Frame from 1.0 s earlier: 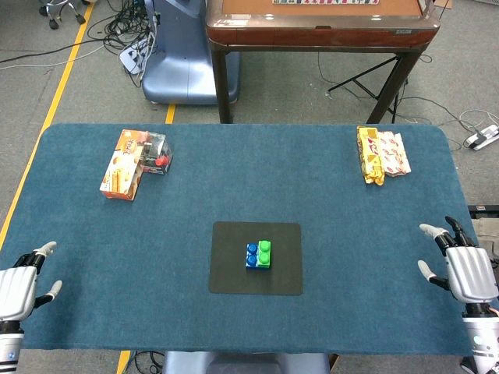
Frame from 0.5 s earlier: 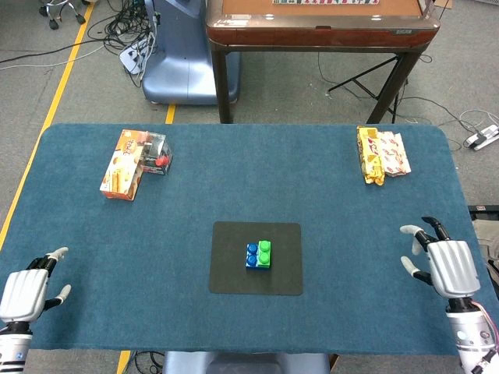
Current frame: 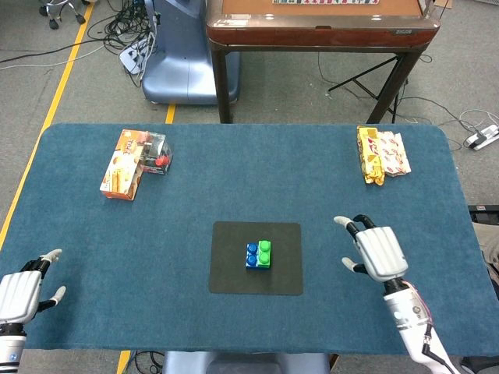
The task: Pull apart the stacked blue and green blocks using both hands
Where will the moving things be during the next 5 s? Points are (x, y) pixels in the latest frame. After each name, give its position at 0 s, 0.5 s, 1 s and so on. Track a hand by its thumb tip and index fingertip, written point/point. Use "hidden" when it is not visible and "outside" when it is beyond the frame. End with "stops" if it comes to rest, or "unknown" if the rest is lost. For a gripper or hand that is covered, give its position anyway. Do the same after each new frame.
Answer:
blue block: (257, 256) (257, 256) (257, 256) (258, 256) (259, 255) (260, 255) (260, 255) (260, 256) (260, 256) (254, 246) (244, 233)
green block: (264, 253) (264, 253) (264, 253) (265, 252) (266, 250) (267, 250) (267, 250) (267, 252) (266, 252) (263, 243) (255, 230)
left robot hand: (63, 288)/(60, 251) (64, 290)/(61, 253) (66, 291)/(62, 254) (65, 293)/(62, 256) (65, 295)/(63, 258) (66, 295)/(64, 259) (67, 295)/(65, 259) (67, 295)/(65, 259) (69, 296)/(67, 260) (86, 289)/(83, 250) (127, 274)/(124, 231)
right robot hand: (344, 259)/(335, 219) (298, 265)/(285, 225) (274, 270)/(259, 228) (264, 268)/(249, 225) (264, 266)/(251, 221) (267, 265)/(255, 224) (271, 265)/(262, 230) (271, 267)/(264, 236) (269, 267)/(264, 237) (266, 258)/(259, 228) (258, 246)/(251, 214)

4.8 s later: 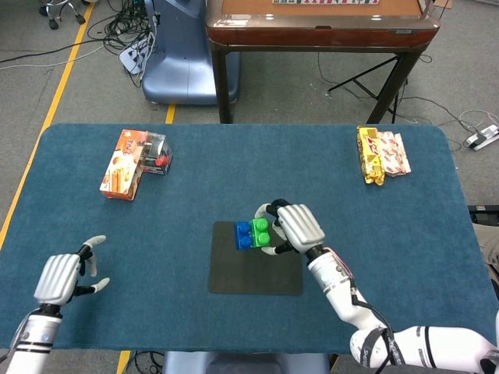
blue block: (249, 235) (235, 229) (225, 226) (217, 228) (209, 231) (206, 233) (205, 239) (201, 256) (208, 269) (220, 273) (221, 273)
green block: (260, 233) (246, 226) (237, 223) (229, 224) (220, 226) (217, 227) (217, 226) (240, 232) (271, 243) (306, 286) (296, 302)
left robot hand: (108, 280)/(104, 238) (157, 265)/(154, 222) (190, 253)/(185, 209) (202, 250)/(196, 206) (205, 249)/(200, 210) (206, 249)/(200, 217) (205, 255)/(200, 224) (198, 271)/(196, 240) (190, 281)/(191, 235) (164, 275)/(163, 224) (94, 269)/(97, 219)
right robot hand: (263, 249)/(257, 217) (251, 243)/(243, 210) (241, 239)/(232, 206) (232, 240)/(223, 208) (224, 243)/(215, 211) (221, 244)/(212, 211) (222, 243)/(213, 210) (245, 247)/(235, 216) (276, 248)/(259, 201) (314, 241)/(297, 197) (366, 233)/(356, 191)

